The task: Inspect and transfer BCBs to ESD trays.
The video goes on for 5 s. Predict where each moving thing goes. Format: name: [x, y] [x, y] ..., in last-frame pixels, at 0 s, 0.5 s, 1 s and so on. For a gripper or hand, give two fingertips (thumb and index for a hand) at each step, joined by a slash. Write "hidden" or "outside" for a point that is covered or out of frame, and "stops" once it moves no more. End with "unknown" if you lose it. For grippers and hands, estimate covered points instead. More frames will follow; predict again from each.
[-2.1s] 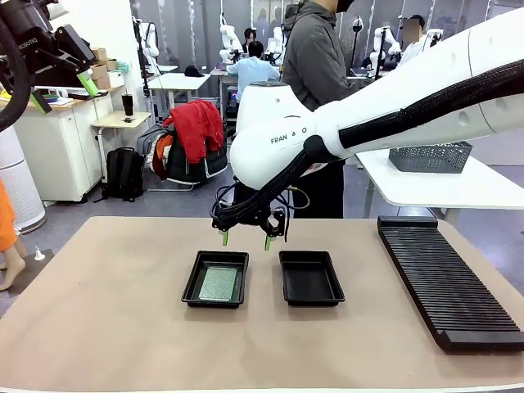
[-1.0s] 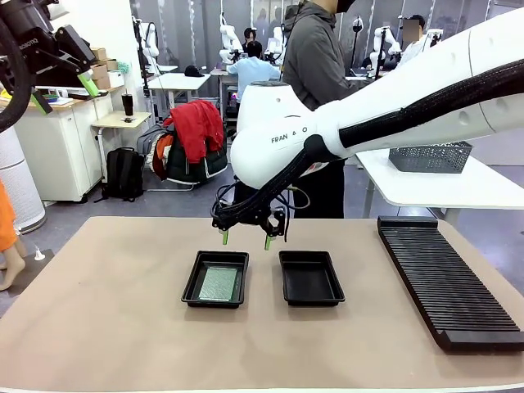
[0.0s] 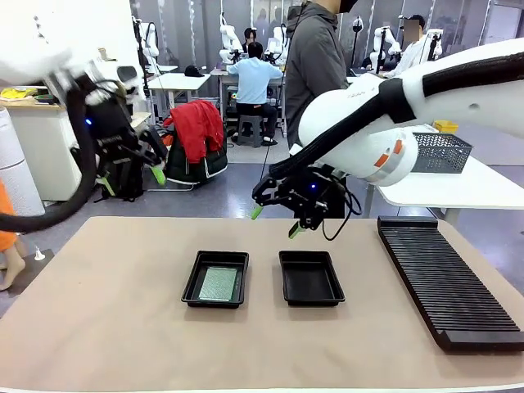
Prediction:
green circuit board: hidden hidden hidden hidden hidden hidden hidden hidden [446, 255] [442, 266] [442, 267]
hand on the left: outside outside outside outside outside [355, 136]/[353, 145] [322, 161]/[315, 169] [296, 181]/[291, 187] [287, 187]/[284, 192] [282, 187]/[278, 191] [269, 193]/[266, 199]
hand on the right: outside outside outside outside outside [357, 122]/[363, 129] outside outside [446, 242]/[453, 249] [440, 248]/[455, 258] outside
robot's left gripper: [163, 185]/[119, 193] [193, 208]/[153, 214] [204, 228]/[166, 230] [210, 240]/[174, 238] [210, 254]/[176, 252] [208, 266]/[174, 264] [208, 274]/[174, 273] [208, 275]/[174, 273] [206, 276]/[178, 274] [202, 277]/[182, 276] [198, 278]/[186, 278]
robot's right gripper: [289, 234]/[255, 215] [303, 232]/[272, 211] [313, 233]/[284, 208] stops

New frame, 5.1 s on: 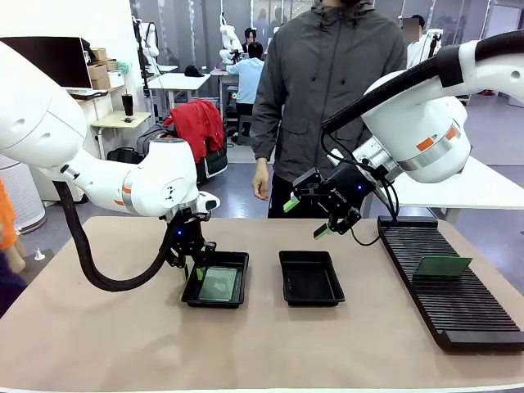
black plastic tray: [215, 279] [215, 279] [215, 279] [214, 279] [212, 277] [203, 271] [183, 257] [137, 250] [111, 257] [111, 263] [111, 266]
green circuit board: [218, 284] [218, 284] [218, 284] [217, 283] [215, 282] [206, 275] [186, 262] [141, 255] [114, 263] [114, 268] [115, 271]
hand on the left: [266, 195]/[264, 201] [271, 199]/[268, 205] [291, 196]/[287, 202] outside outside outside outside outside outside outside outside
robot's left gripper: [198, 278]/[187, 278] [195, 278]/[193, 278] [196, 278]/[195, 278] [196, 278]/[195, 278] [195, 276]/[195, 276] [189, 272]/[188, 272] [168, 257]/[167, 258] [123, 250]/[122, 251] [93, 256]/[92, 256] [91, 263]/[90, 263] [93, 265]/[92, 265]

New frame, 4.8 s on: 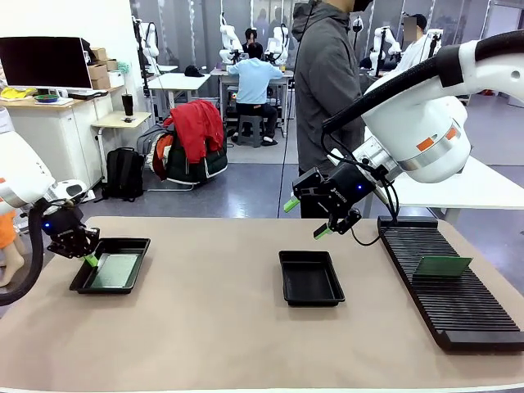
robot's left gripper: [93, 264]/[92, 265] [93, 265]/[92, 265] [97, 261]/[81, 264] [93, 248]/[61, 251] [83, 224]/[46, 223] [79, 209]/[41, 208] stops
robot's right gripper: [313, 235]/[286, 209] [313, 235]/[286, 209] [313, 235]/[286, 209] [313, 235]/[286, 209] [313, 235]/[286, 209] [313, 235]/[286, 209] [313, 235]/[286, 209] [313, 235]/[286, 209] [313, 235]/[286, 209] [314, 235]/[286, 209] [355, 229]/[326, 212]

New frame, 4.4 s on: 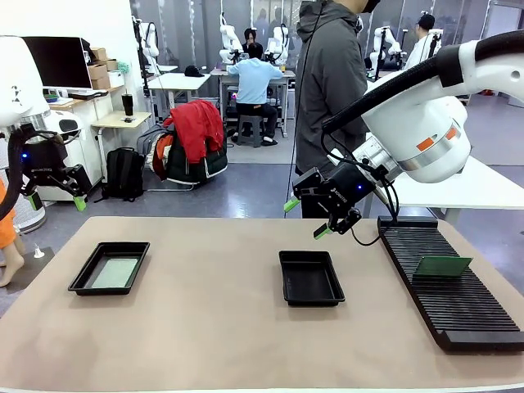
hand on the left: outside outside [408, 98]/[409, 108] [395, 99]/[402, 112] [375, 135]/[380, 146] [341, 182]/[338, 191] [325, 191]/[320, 197] [322, 187]/[318, 192] [324, 191]/[321, 196] [335, 197]/[332, 202] [352, 201]/[348, 206]
hand on the right: outside outside [396, 97]/[401, 102] [389, 96]/[394, 101] [391, 116]/[397, 119] [396, 131]/[404, 132] [387, 117]/[392, 122] outside outside outside outside
robot's right gripper: [313, 235]/[286, 209] [340, 233]/[311, 212] [422, 204]/[399, 199] [493, 163]/[494, 176] [522, 152]/outside outside outside outside [491, 182]/[522, 210] [463, 207]/[489, 236] [450, 227]/[473, 254]

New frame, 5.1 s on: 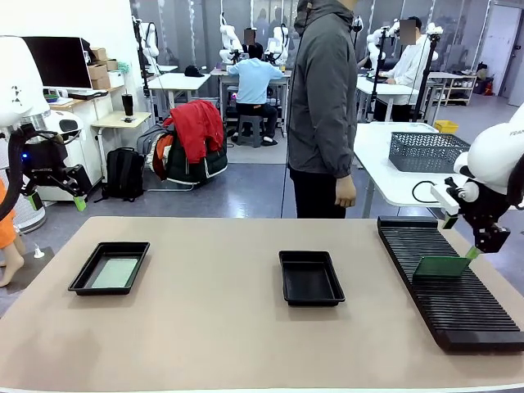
hand on the left: [355, 201]/[350, 206] [353, 196]/[349, 201] [351, 191]/[347, 195] [347, 187]/[343, 192] [348, 186]/[344, 191] [350, 186]/[346, 191] [350, 182]/[345, 193] [350, 178]/[344, 196] [349, 179]/[344, 196] [348, 183]/[343, 196] [347, 188]/[343, 195]
robot's right gripper: [448, 229]/[470, 256] [440, 242]/[460, 268] [436, 248]/[454, 274] [437, 252]/[455, 278] [439, 255]/[456, 281] [438, 254]/[454, 281] [438, 258]/[451, 279] [441, 259]/[449, 273] [443, 262]/[447, 268] [445, 265]/[445, 266] [446, 263]/[447, 264]

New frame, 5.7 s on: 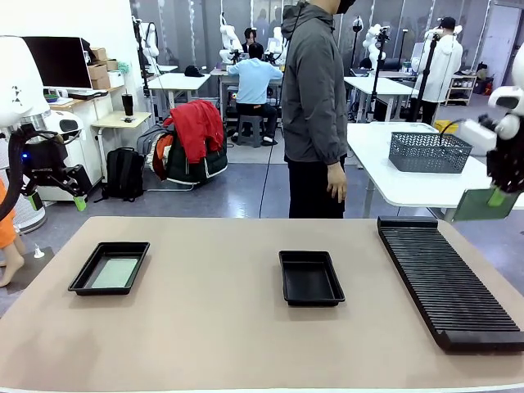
green circuit board: [486, 205] [507, 166] [514, 155] [514, 154] [511, 154] [488, 150] [447, 155] [410, 184] [372, 214] [334, 239] [317, 253]
hand on the left: [345, 195]/[340, 202] [347, 183]/[343, 189] [341, 185]/[338, 190] [350, 191]/[345, 196] [351, 201]/[346, 206] [345, 203]/[340, 208] [344, 202]/[339, 207] [346, 200]/[341, 205] [346, 198]/[342, 203] [350, 193]/[346, 198] [349, 186]/[345, 191]
robot's right gripper: [489, 206]/[490, 207] [518, 164]/[519, 164] outside outside outside [490, 151]/[491, 151] [451, 152]/[451, 152] [411, 187]/[410, 186] [370, 221]/[369, 220] [334, 240]/[333, 240] [317, 254]/[317, 253]

